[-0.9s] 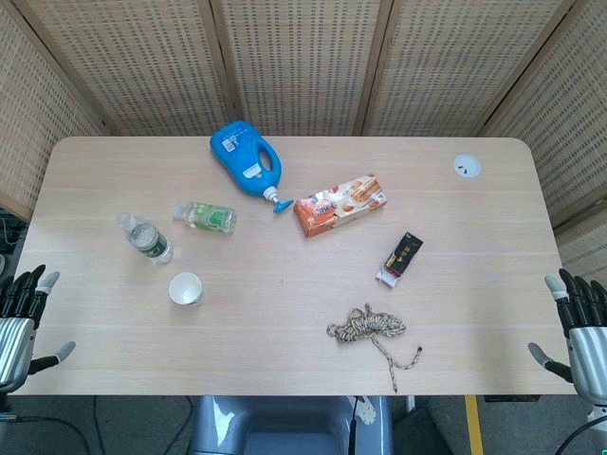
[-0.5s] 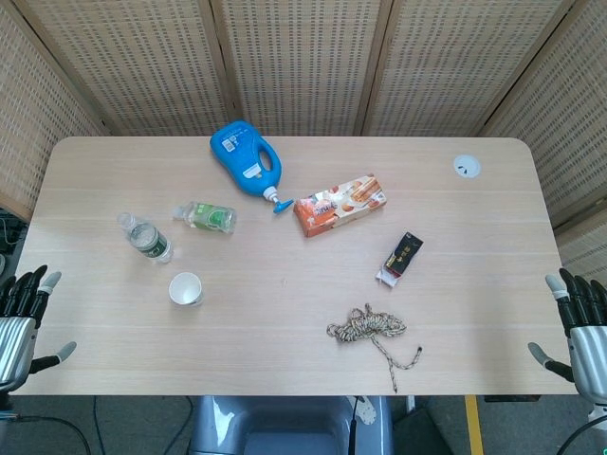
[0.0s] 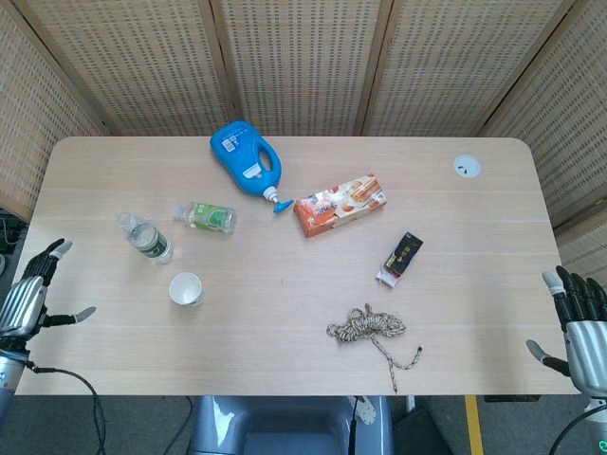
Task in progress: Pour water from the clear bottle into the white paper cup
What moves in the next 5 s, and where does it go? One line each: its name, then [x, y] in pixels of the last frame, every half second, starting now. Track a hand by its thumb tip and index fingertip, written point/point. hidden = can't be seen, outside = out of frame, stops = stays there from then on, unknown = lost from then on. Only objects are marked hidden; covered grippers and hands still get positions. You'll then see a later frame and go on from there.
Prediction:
clear water bottle with dark green label: [147, 240] [147, 240] [147, 240] [149, 239] [150, 237] [140, 233] [117, 241] [104, 267] [114, 272] [128, 271] [131, 271]
left robot hand: [95, 308]/[71, 243] [121, 271]/[92, 217] [147, 255]/[119, 206] [169, 251]/[146, 206] [173, 244]/[161, 215] [160, 239]/[157, 224] [137, 253]/[131, 228] [117, 283]/[117, 252] [121, 289]/[128, 256] [131, 287]/[144, 254] [132, 287]/[146, 254]
right robot hand: [527, 341]/[543, 273] [527, 339]/[543, 270] [529, 335]/[546, 267] [532, 332]/[549, 265] [532, 331]/[551, 264] [531, 332]/[549, 265] [529, 334]/[547, 267] [528, 336]/[545, 269] [532, 335]/[550, 268] [534, 335]/[555, 267] [537, 335]/[560, 266]

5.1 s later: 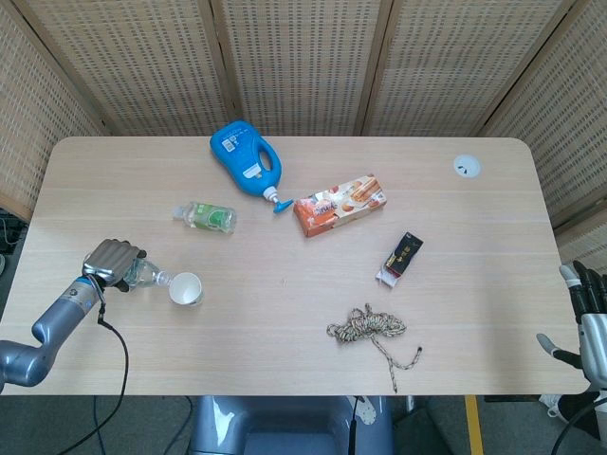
clear water bottle with dark green label: [131, 271] [116, 268] [114, 266] [119, 266] [121, 265] [132, 258] [144, 244] [156, 244] [160, 247] [156, 251] [156, 252]
left robot hand: [132, 287]/[146, 254] [121, 286]/[138, 254] [120, 285]/[138, 252] [124, 285]/[141, 251] [128, 284]/[143, 250] [138, 275]/[145, 240] [161, 252]/[159, 233] [177, 246]/[171, 228] [181, 254]/[167, 211] [174, 263]/[151, 204] [150, 264]/[121, 203]

